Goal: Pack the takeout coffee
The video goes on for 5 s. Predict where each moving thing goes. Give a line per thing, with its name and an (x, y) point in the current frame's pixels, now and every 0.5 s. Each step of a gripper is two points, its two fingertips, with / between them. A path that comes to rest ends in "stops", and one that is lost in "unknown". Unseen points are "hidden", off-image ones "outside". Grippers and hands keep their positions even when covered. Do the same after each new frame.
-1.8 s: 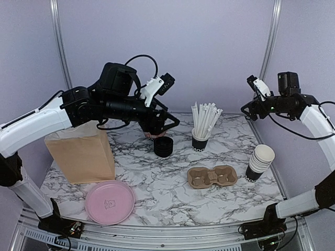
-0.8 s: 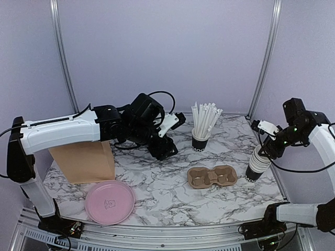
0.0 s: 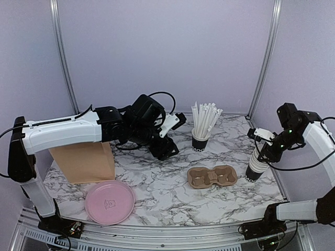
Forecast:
stack of paper cups: (259, 164) (256, 162) (253, 140) (249, 132) stops
black paper coffee cup: (262, 158) (259, 156) (256, 134) (254, 120) (247, 110) (212, 137) (177, 173) (172, 178) stops
robot's left gripper: (167, 140)/(177, 153) (167, 140)/(177, 153) (171, 144)/(181, 156) (174, 145)/(184, 158) (173, 143)/(183, 156) (141, 122)/(154, 126) (139, 108)/(154, 112) (139, 111)/(153, 116) (153, 122)/(165, 128) (166, 135)/(172, 141) (169, 140)/(174, 145)
robot's right gripper: (259, 160)/(261, 155) (259, 159)/(259, 159) (252, 131)/(252, 131) (251, 117)/(251, 117) (252, 109)/(252, 109) (225, 130)/(225, 130) (179, 174)/(179, 174) (173, 184)/(173, 184) (180, 179)/(176, 169) (205, 171)/(205, 164) (202, 169)/(201, 161)

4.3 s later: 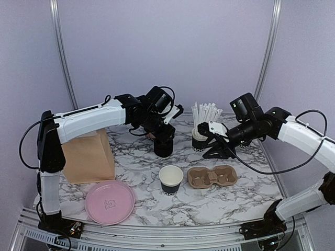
black plastic lid: (163, 143) (163, 143) (163, 143) (163, 143) (163, 143) (164, 140) (165, 130) (162, 104) (165, 100) (170, 97) (173, 96)
robot's left gripper: (165, 132)/(172, 138) (169, 138)/(175, 143) (167, 142)/(172, 145) (168, 143)/(172, 146) (168, 146)/(171, 148) (168, 147)/(169, 148) (169, 138)/(170, 139) (170, 107)/(171, 107) (170, 105)/(171, 105) (175, 98)/(176, 98) (177, 97)/(177, 98)
robot's right gripper: (203, 157)/(202, 147) (202, 170)/(201, 161) (201, 170)/(200, 162) (201, 172)/(199, 163) (200, 172)/(199, 163) (200, 173)/(199, 164) (200, 173)/(198, 165) (194, 130)/(195, 123) (187, 107)/(185, 105) (187, 102)/(175, 106) (184, 102)/(171, 107)

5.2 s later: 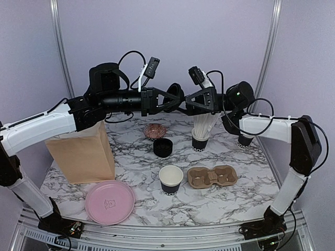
black paper coffee cup: (171, 180) (171, 180) (171, 180) (171, 180) (171, 180) (171, 180) (171, 180) (171, 180) (171, 180) (175, 182) (177, 183)
black plastic lid: (174, 97) (174, 98) (176, 100) (177, 100) (179, 100) (179, 101) (181, 104) (186, 122) (191, 139) (185, 160) (181, 165)
robot's left gripper: (179, 100)/(179, 101) (180, 102)/(181, 102) (181, 103)/(181, 103) (182, 102)/(182, 102) (184, 103)/(184, 103) (186, 103)/(186, 103) (184, 104)/(187, 106) (150, 133)/(159, 139) (146, 163)/(153, 168) (158, 173)/(164, 178) (154, 168)/(162, 174)
robot's right gripper: (186, 100)/(172, 105) (186, 100)/(172, 106) (186, 101)/(175, 106) (185, 105)/(176, 110) (188, 102)/(177, 107) (189, 100)/(177, 104) (186, 103)/(177, 105) (186, 119)/(183, 117) (194, 144)/(193, 135) (190, 166)/(187, 153) (185, 173)/(181, 158)

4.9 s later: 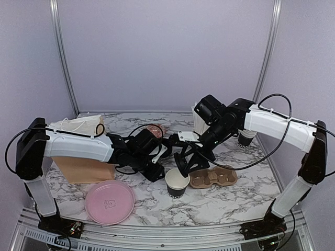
black plastic lid: (181, 165) (183, 168) (182, 170) (179, 171) (176, 174) (174, 176) stops
brown paper bag: (82, 150) (78, 150) (76, 150) (75, 150) (74, 150) stops
robot's left gripper: (155, 170)/(163, 176) (147, 159)/(156, 164) (148, 158)/(157, 164) (147, 159)/(156, 165) (147, 159)/(156, 164) (150, 153)/(160, 158) (157, 158)/(166, 160) (158, 166)/(164, 167) (156, 170)/(163, 171) (157, 170)/(163, 171) (152, 165)/(160, 166)
robot's right gripper: (186, 172)/(182, 157) (188, 175)/(184, 161) (187, 177)/(183, 163) (184, 178)/(180, 164) (183, 183)/(177, 164) (188, 172)/(185, 152) (194, 171)/(195, 161) (189, 169)/(191, 162) (188, 170)/(190, 164) (187, 173)/(189, 167) (187, 175)/(188, 169)

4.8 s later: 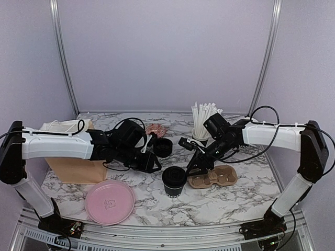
robot's left gripper: (153, 167)/(160, 168) (156, 169)/(163, 170) (158, 173)/(165, 174) (158, 173)/(165, 174) (158, 172)/(165, 173) (160, 162)/(169, 165) (156, 158)/(167, 160) (156, 170)/(167, 171) (160, 170)/(170, 171) (158, 160)/(170, 162) (151, 172)/(163, 176)
robot's right gripper: (187, 174)/(188, 169) (187, 175)/(188, 168) (186, 175)/(188, 169) (186, 176)/(188, 171) (185, 177)/(187, 171) (186, 176)/(188, 168) (186, 170)/(188, 162) (182, 167)/(183, 159) (185, 174)/(185, 167) (187, 176)/(187, 168) (182, 167)/(182, 158)

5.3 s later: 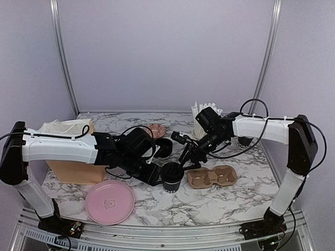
black paper coffee cup: (172, 178) (173, 177) (173, 177) (173, 177) (173, 177) (173, 176) (174, 177) (173, 179) (176, 180) stops
robot's left gripper: (153, 177)/(164, 182) (149, 172)/(160, 176) (148, 167)/(159, 168) (156, 169)/(165, 167) (153, 174)/(161, 173) (155, 174)/(163, 173) (156, 172)/(163, 171) (156, 169)/(164, 169) (156, 160)/(167, 162) (156, 163)/(166, 165) (156, 164)/(166, 166)
robot's right gripper: (180, 169)/(180, 161) (185, 174)/(185, 167) (189, 171)/(190, 165) (186, 169)/(188, 165) (185, 167)/(187, 164) (184, 167)/(186, 164) (184, 167)/(186, 165) (184, 166)/(187, 163) (190, 161)/(193, 155) (194, 171)/(196, 164) (193, 173)/(194, 167)

